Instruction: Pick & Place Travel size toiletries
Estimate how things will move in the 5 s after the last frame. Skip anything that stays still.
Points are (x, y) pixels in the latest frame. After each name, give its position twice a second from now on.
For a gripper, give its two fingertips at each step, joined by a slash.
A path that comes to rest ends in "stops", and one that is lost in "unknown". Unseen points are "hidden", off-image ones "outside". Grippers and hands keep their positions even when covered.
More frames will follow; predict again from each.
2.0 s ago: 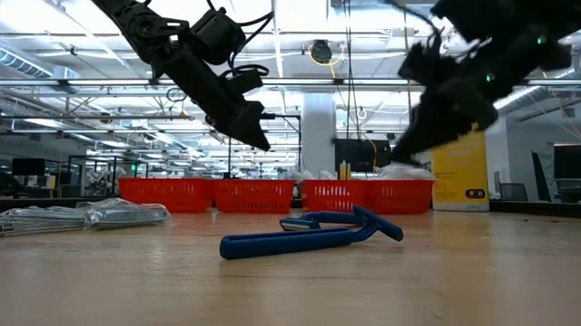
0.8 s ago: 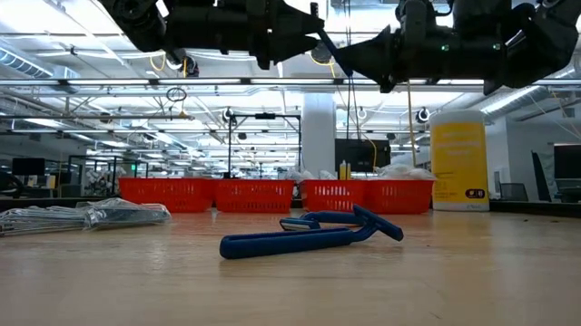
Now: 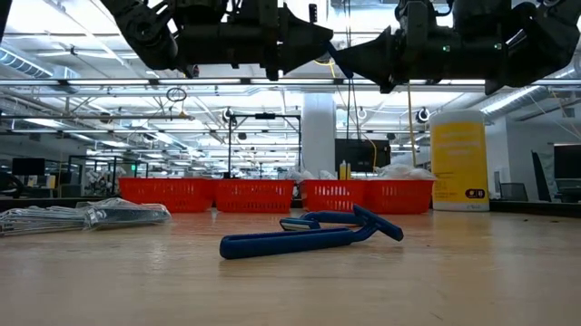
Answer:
blue disposable razor: (330, 42) (326, 53) (251, 127) (243, 158) hidden hidden hidden hidden hidden hidden hidden
blue disposable razor: (330, 221) (330, 221) (330, 221) (330, 221) (330, 221) (330, 221) (332, 221) (340, 222) (346, 222) stops
robot's left gripper: (325, 47)/(330, 34) (325, 45)/(326, 44) (256, 123)/(256, 124) (247, 159)/(249, 160) (243, 159)/(250, 163) (258, 142)/(271, 147) (268, 133)/(282, 135) stops
robot's right gripper: (332, 71)/(332, 72) (332, 86)/(333, 90) (338, 96)/(342, 104) (338, 97)/(342, 105) (339, 100)/(343, 108) (356, 153)/(350, 158) (344, 224)/(337, 219) (364, 229)/(354, 222) (367, 223)/(357, 218) (364, 207)/(354, 203) (377, 231)/(365, 225)

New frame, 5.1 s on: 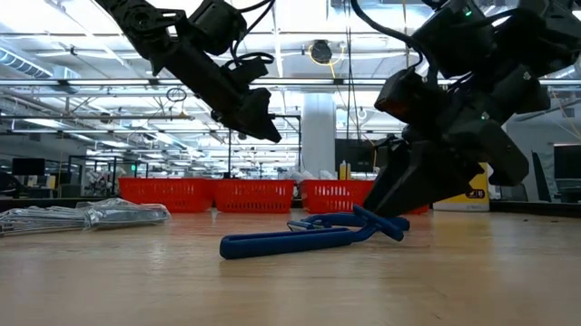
blue disposable razor: (349, 222) (340, 220) (351, 221) (356, 222) (355, 222) (351, 187) (344, 85) (341, 30) (339, 35) (321, 57) (278, 111)
blue disposable razor: (343, 218) (343, 218) (343, 218) (343, 218) (343, 218) (345, 218) (351, 216) stops
robot's left gripper: (266, 136)/(279, 138) (266, 136)/(279, 138) (266, 136)/(279, 138) (266, 136)/(279, 138) (267, 135)/(280, 137) (267, 136)/(280, 137) (272, 136)/(285, 134) (325, 61)/(330, 44) (333, 33)/(339, 15) (339, 29)/(340, 27) (294, 82)/(295, 82)
robot's right gripper: (375, 231)/(364, 225) (368, 233)/(364, 226) (387, 246)/(375, 239) (376, 206)/(363, 205) (390, 246)/(375, 242) (392, 250)/(390, 249) (346, 76)/(346, 76) (347, 59)/(347, 60) (342, 65)/(342, 66) (342, 68)/(342, 69) (341, 102)/(346, 106)

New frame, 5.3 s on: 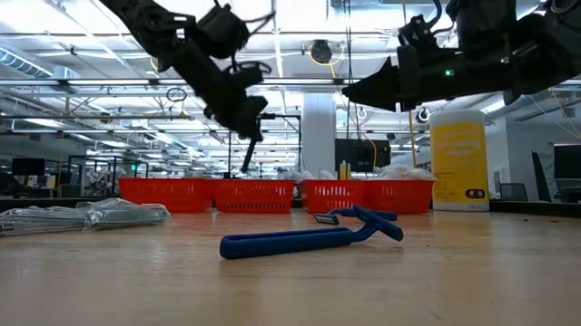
blue disposable razor: (355, 216) (355, 216) (355, 216) (357, 216) (362, 199) (355, 117) (355, 70) (333, 83) (316, 73) (281, 61) (283, 63)
robot's left gripper: (259, 139)/(262, 139) (254, 150)/(259, 151) (256, 145)/(271, 146) (268, 134)/(284, 134) (268, 135)/(284, 134) (269, 134)/(285, 132) (278, 128)/(295, 122) (273, 121)/(287, 117) (246, 90)/(255, 74) (276, 76)/(280, 54) (296, 68)/(301, 49)
robot's right gripper: (341, 105)/(346, 110) (340, 115)/(344, 121) (346, 178)/(344, 178) (370, 238)/(362, 232) (390, 236)/(388, 235) (366, 136)/(365, 136) (357, 86)/(356, 87) (341, 116)/(341, 117) (319, 98)/(320, 99) (284, 88)/(285, 89) (287, 92)/(287, 93)

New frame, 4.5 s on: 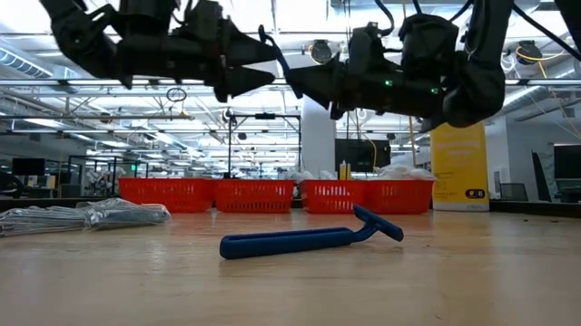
blue disposable razor: (281, 61) (283, 63) (283, 63) (272, 64) (242, 88) (247, 127) (250, 150) hidden hidden hidden hidden
robot's left gripper: (276, 76)/(280, 54) (296, 68)/(301, 49) (298, 62)/(299, 58) (294, 61)/(294, 60) (252, 93)/(253, 93) (261, 143)/(262, 144) (246, 154)/(254, 159) (241, 152)/(256, 160) (262, 134)/(277, 139) (272, 124)/(289, 126) (280, 123)/(297, 118)
robot's right gripper: (284, 88)/(285, 89) (287, 92)/(287, 93) (287, 91)/(287, 92) (287, 103)/(287, 109) (319, 111)/(319, 118) (319, 112)/(318, 118) (319, 109)/(318, 116) (319, 109)/(318, 116) (324, 95)/(319, 103) (338, 145)/(320, 154) (343, 229)/(312, 225)

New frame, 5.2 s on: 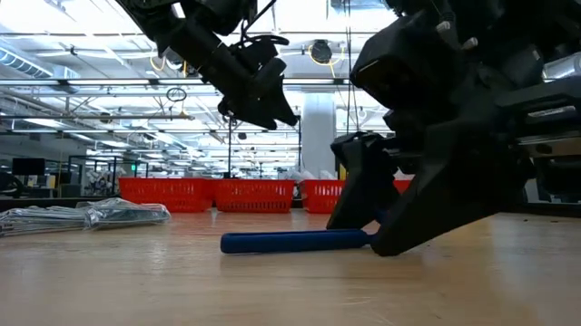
blue disposable razor: (318, 237) (329, 232) (344, 224) (349, 222) (344, 221) (343, 222) (362, 179) (375, 124) (369, 90) (359, 93) (341, 101)
robot's left gripper: (277, 127)/(295, 123) (274, 131)/(290, 128) (272, 133)/(288, 131) (267, 139)/(282, 137) (267, 139)/(282, 138) (267, 140)/(282, 138) (270, 136)/(285, 134) (293, 113)/(302, 105) (324, 71)/(329, 59) (338, 78)/(344, 68) (340, 73)/(341, 72)
robot's right gripper: (370, 272)/(333, 256) (359, 281)/(346, 273) (337, 269)/(337, 269) (310, 192)/(310, 192) (341, 199)/(335, 190) (350, 267)/(346, 262) (353, 227)/(352, 226) (360, 125)/(361, 125) (350, 95)/(350, 96) (339, 100)/(338, 101) (339, 101)/(338, 102)

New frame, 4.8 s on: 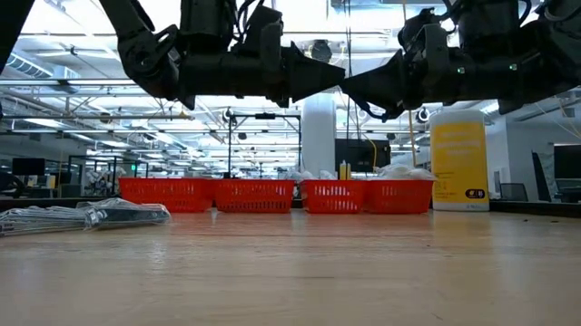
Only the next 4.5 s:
blue disposable razor: (359, 93) (316, 114) (273, 134) (247, 147) hidden hidden hidden hidden hidden hidden
robot's left gripper: (340, 76)/(342, 72) (339, 78)/(339, 77) (286, 102)/(286, 102) (250, 139)/(251, 139) (247, 141)/(252, 143) (248, 134)/(257, 139) (237, 121)/(243, 135) (112, 166)/(122, 173) (57, 204)/(75, 214) (24, 222)/(45, 231)
robot's right gripper: (339, 100)/(338, 101) (339, 106)/(339, 111) (355, 46)/(348, 68) (352, 68)/(348, 84) (352, 74)/(348, 89) (353, 76)/(348, 91) (353, 79)/(348, 94) stops

